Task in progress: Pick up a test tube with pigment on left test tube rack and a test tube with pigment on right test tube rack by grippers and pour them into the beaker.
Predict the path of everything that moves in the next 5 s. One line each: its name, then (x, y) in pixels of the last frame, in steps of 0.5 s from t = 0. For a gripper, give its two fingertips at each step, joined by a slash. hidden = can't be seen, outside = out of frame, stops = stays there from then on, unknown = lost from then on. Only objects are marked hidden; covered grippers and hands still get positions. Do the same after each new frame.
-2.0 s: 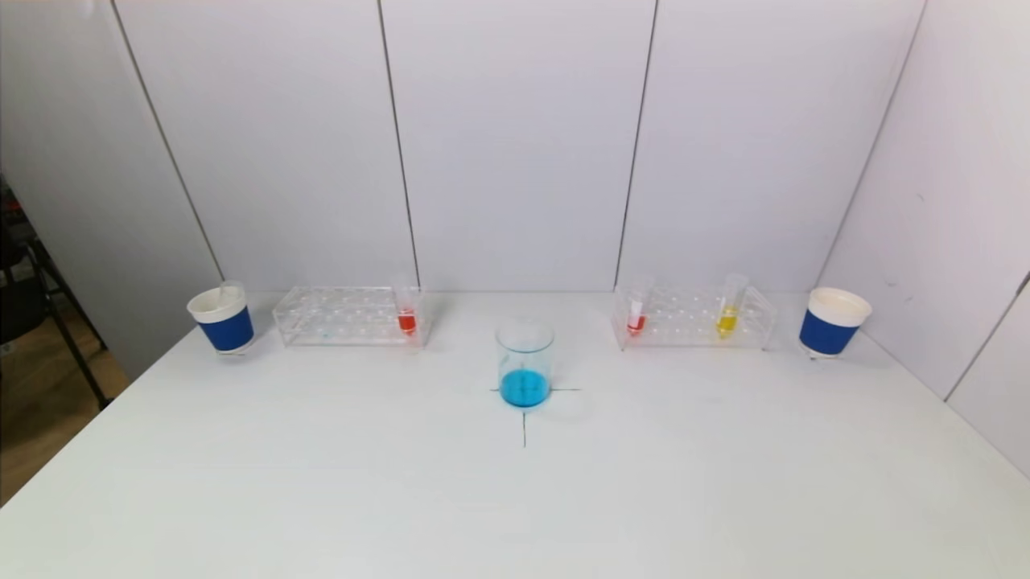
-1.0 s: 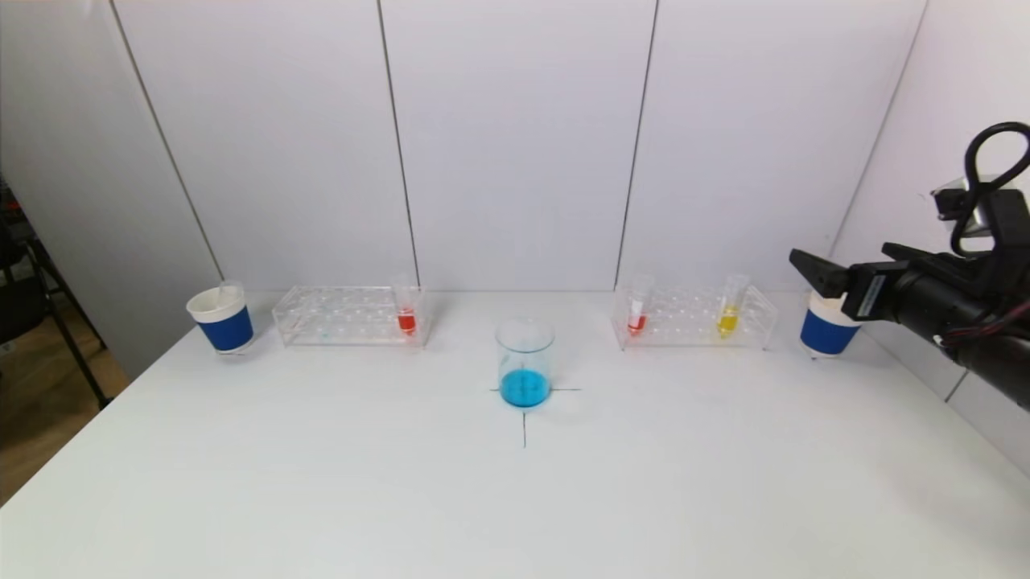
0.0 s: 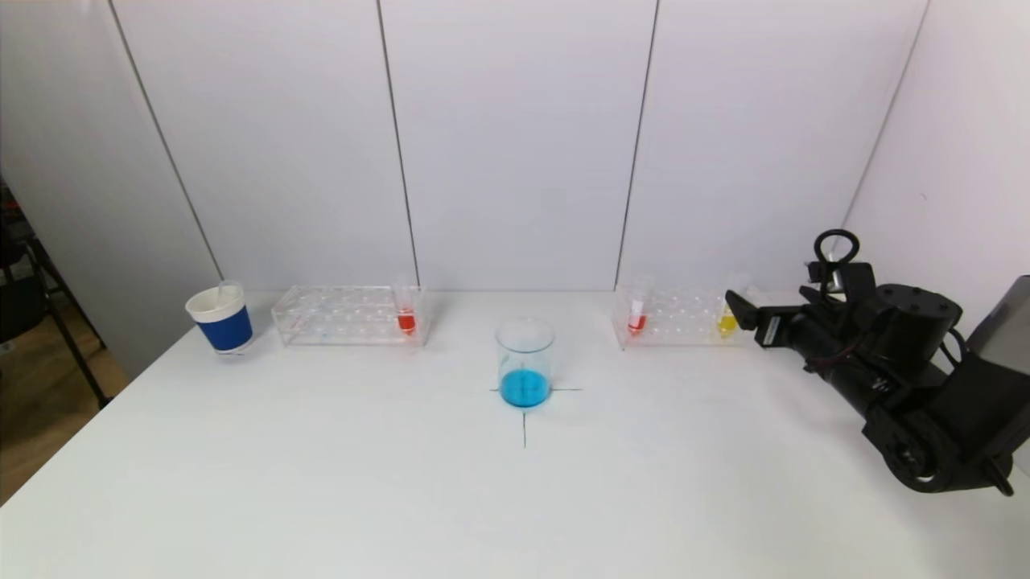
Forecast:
robot's right gripper: (739, 288)/(808, 289) (728, 295)/(795, 296) (723, 298)/(788, 298) (720, 291)/(783, 292) (716, 285)/(778, 286) (713, 283)/(774, 284) (710, 281)/(770, 283) (708, 282)/(768, 284) (708, 281)/(768, 282) (724, 280)/(752, 281) (730, 281)/(746, 281)

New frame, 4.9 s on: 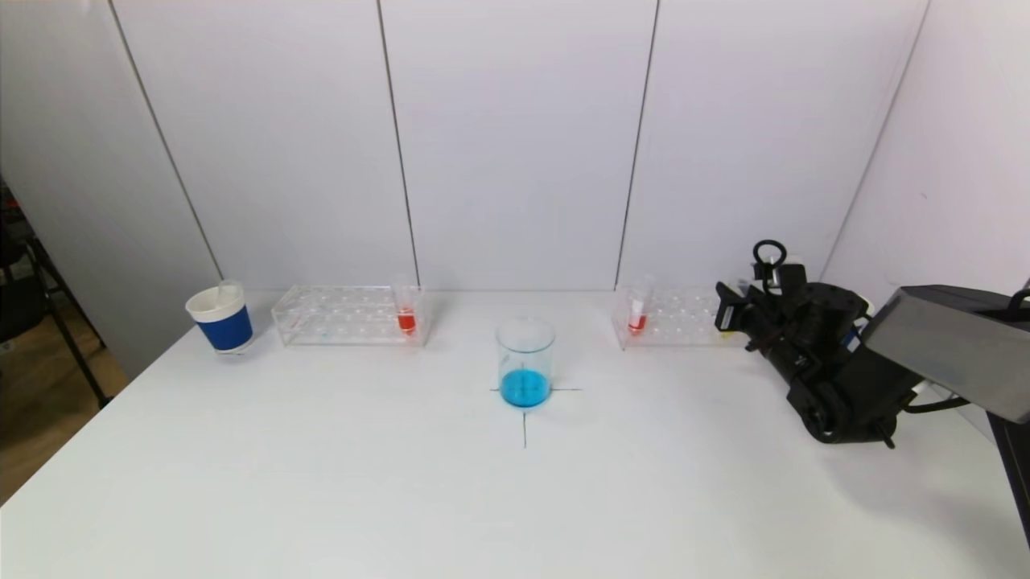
test tube with yellow pigment: (732, 306) (733, 305) (739, 294) (752, 244) (766, 195) (777, 145) (730, 121) (657, 134) (593, 193) (564, 233) (548, 257)
robot's right gripper: (730, 281)/(746, 281) (731, 280)/(747, 280) (738, 269)/(755, 269) (757, 236)/(774, 236) (773, 182)/(792, 181) (773, 106)/(793, 105) (716, 74)/(734, 73) (635, 104)/(650, 96) (568, 182)/(578, 167) (541, 225)/(547, 209) (524, 253)/(528, 235)

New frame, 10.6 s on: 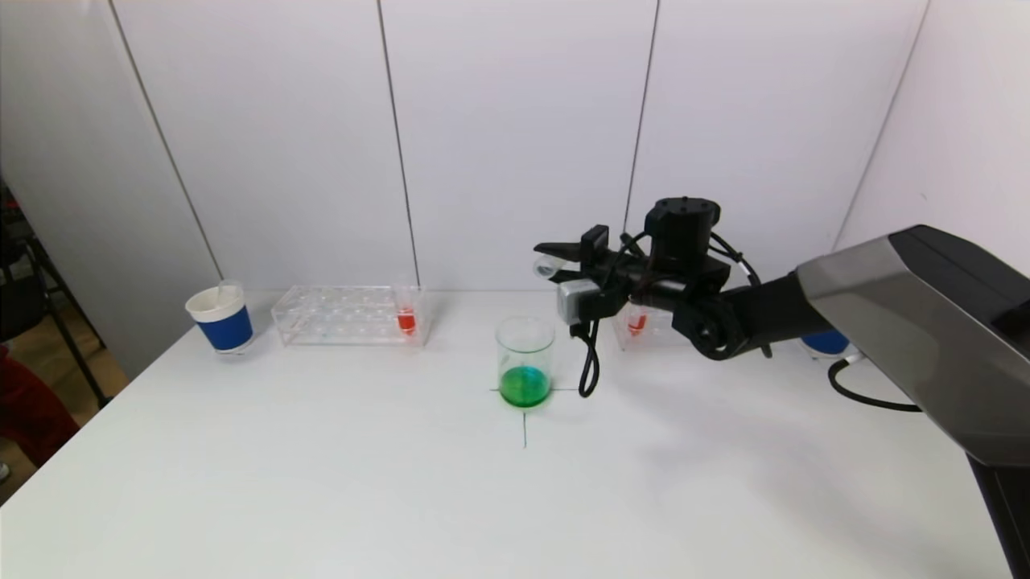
test tube with yellow pigment: (557, 259) (600, 209) (678, 161) (751, 167) (824, 182) (860, 203) (854, 232) (848, 261) (843, 279) (841, 285) (840, 289)
robot's right gripper: (539, 258)/(539, 242) (583, 203)/(590, 186) (658, 134)/(673, 121) (742, 116)/(761, 109) (828, 139)/(848, 137) (868, 179)/(888, 179) (867, 205)/(886, 206) (849, 233)/(867, 234) (841, 252)/(859, 253) (839, 258)/(857, 259) (839, 260)/(857, 261)

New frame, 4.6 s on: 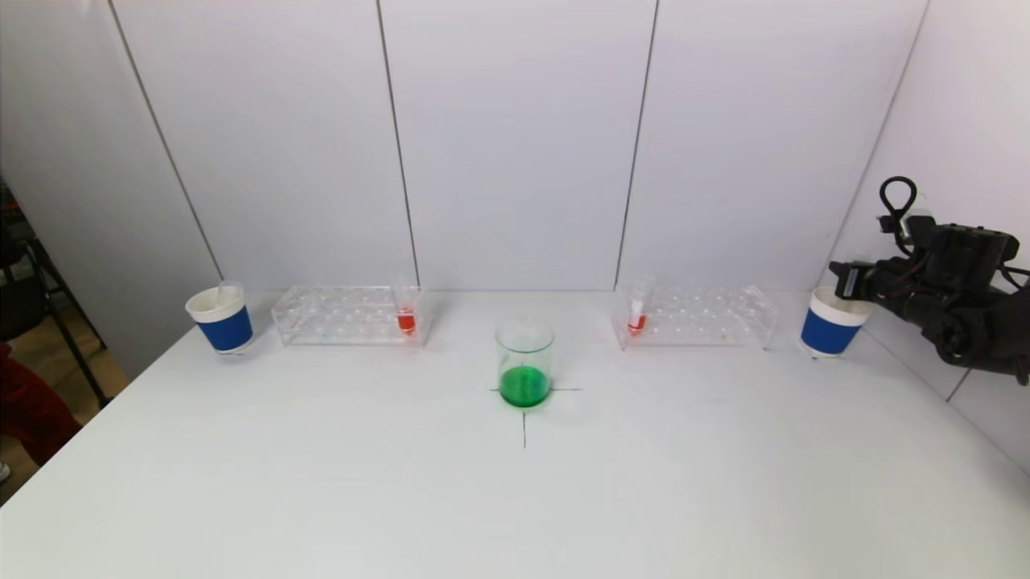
test tube with yellow pigment: (840, 286) (840, 291) (835, 309) stops
robot's right gripper: (839, 259)/(857, 260) (839, 260)/(857, 261) (827, 257)/(872, 260) (822, 254)/(887, 258) (825, 234)/(895, 236) (804, 219)/(884, 219) (831, 262)/(928, 257) (942, 351)/outside outside outside outside

